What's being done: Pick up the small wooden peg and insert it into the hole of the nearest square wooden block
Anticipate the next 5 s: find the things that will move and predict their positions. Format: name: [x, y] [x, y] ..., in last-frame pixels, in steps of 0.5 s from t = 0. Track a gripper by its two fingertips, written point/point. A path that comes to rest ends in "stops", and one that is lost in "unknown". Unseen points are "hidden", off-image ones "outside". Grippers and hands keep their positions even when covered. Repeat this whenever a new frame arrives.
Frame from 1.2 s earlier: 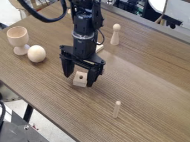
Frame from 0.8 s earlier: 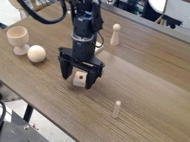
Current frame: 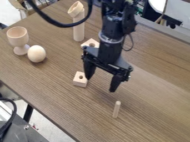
small wooden peg: [117, 109] [117, 109] [117, 109] [114, 108] [109, 101] [97, 80] [90, 72] [85, 68] [82, 66] [80, 66] [78, 68]
black robot gripper: [88, 79]/[112, 92] [94, 88]/[119, 101] [99, 97]/[126, 110] [103, 106]/[119, 114] [102, 107]/[110, 112] [91, 86]/[100, 90] [85, 79]/[92, 81] [81, 74]/[88, 76] [77, 71]/[84, 73] [75, 72]/[82, 74] [73, 72]/[80, 75]

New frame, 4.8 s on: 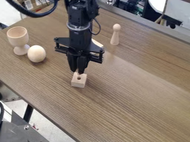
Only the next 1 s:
small wooden peg: [78, 67] [78, 69] [77, 72]
black robot gripper: [73, 72]/[80, 74] [73, 74]/[80, 76] [73, 76]/[80, 79]

